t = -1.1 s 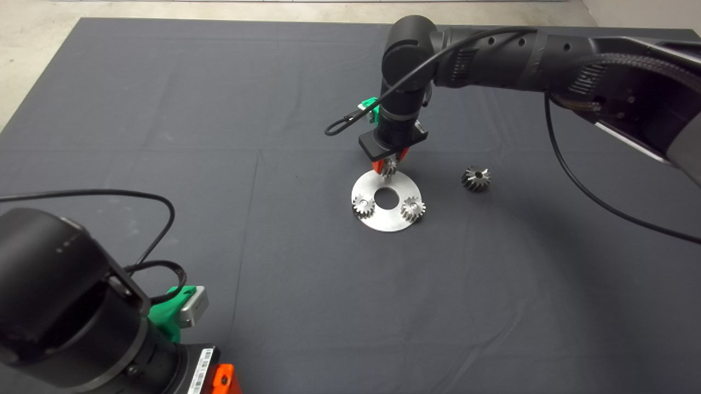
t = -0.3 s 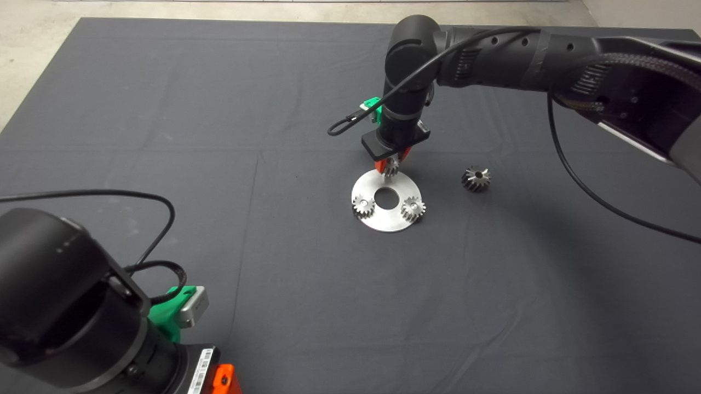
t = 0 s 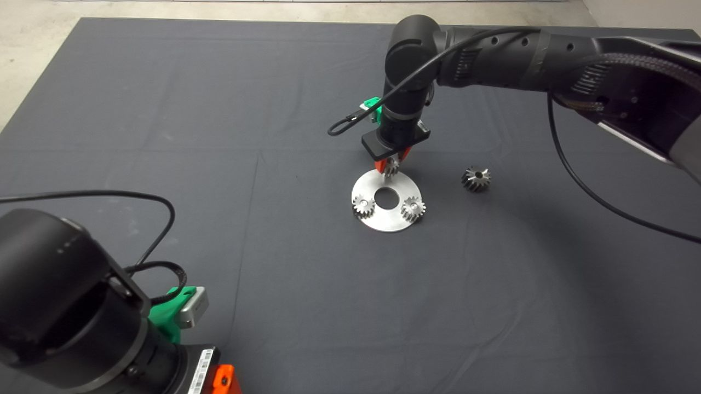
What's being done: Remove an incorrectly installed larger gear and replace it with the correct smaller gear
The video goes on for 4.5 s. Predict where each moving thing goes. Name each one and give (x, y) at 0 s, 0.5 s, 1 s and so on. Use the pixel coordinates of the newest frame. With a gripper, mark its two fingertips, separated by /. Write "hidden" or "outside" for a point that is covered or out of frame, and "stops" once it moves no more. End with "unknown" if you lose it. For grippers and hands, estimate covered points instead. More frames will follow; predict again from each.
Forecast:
robot's right gripper: (383, 169)/(398, 162) (383, 169)/(398, 162) (383, 169)/(398, 162) (383, 170)/(398, 163) (383, 171)/(398, 164) (383, 171)/(397, 163) (382, 171)/(398, 163) (380, 172)/(400, 162) (412, 154)/(437, 141) (505, 254)/(536, 230)

